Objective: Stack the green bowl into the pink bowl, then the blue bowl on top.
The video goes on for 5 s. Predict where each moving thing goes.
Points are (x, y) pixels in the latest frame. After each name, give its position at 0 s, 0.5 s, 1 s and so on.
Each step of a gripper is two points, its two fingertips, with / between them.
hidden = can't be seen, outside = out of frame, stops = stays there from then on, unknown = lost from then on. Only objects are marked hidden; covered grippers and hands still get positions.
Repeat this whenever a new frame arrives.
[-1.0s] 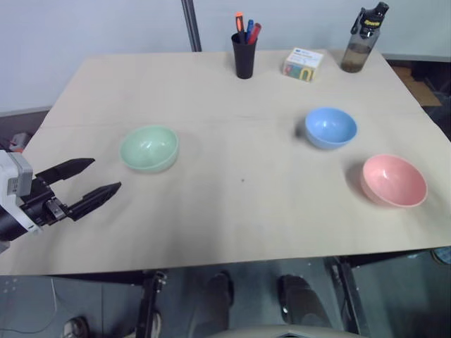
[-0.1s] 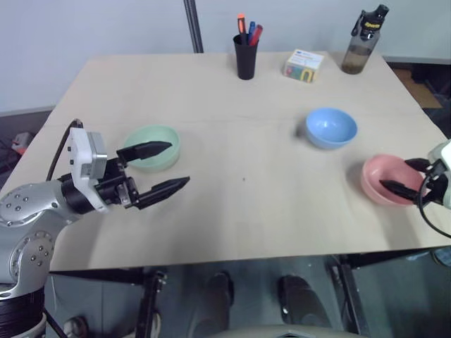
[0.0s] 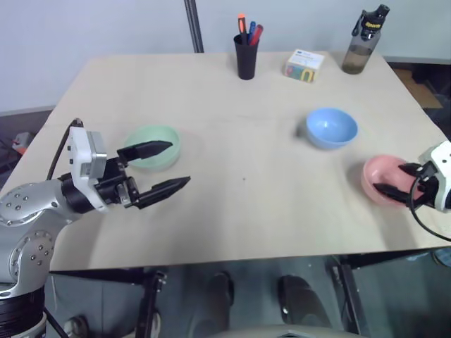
pink bowl: (393, 180) (393, 180) (376, 170) (297, 165) (266, 157) stops
green bowl: (150, 149) (150, 149) (150, 149) (150, 149) (150, 149) (149, 148) (153, 143) (200, 131) (262, 130) (269, 150) (269, 150)
left gripper: (173, 144)/(191, 177) (182, 151)/(195, 188) (184, 153)/(197, 191) (176, 153)/(193, 187) (157, 152)/(180, 181) (145, 152)/(166, 173) (164, 156)/(173, 165) (209, 149)/(214, 154) (262, 140)/(264, 153) (271, 130)/(269, 161) (227, 131)/(239, 161)
right gripper: (398, 166)/(373, 184) (364, 174)/(343, 192) (354, 174)/(350, 178) (283, 178)/(280, 184) (256, 161)/(250, 176) (256, 139)/(246, 169) (259, 140)/(249, 171) (291, 149)/(278, 177) (328, 151)/(311, 176) (346, 142)/(326, 167) (327, 138)/(315, 154)

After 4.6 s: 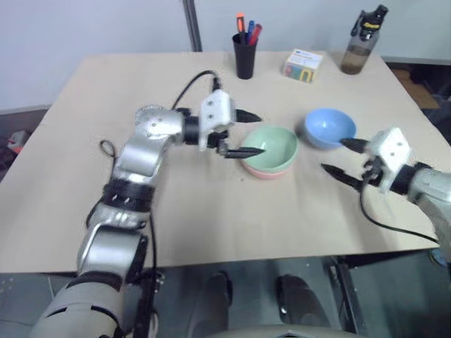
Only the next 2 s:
blue bowl: (330, 128) (328, 123) (315, 120) (271, 131) (268, 146)
left gripper: (262, 119)/(266, 151) (218, 134)/(232, 164) (182, 145)/(204, 174) (175, 145)/(199, 173) (175, 152)/(199, 180)
right gripper: (339, 141)/(321, 165) (324, 137)/(313, 151) (304, 136)/(298, 143) (273, 141)/(262, 157) (270, 129)/(262, 164)

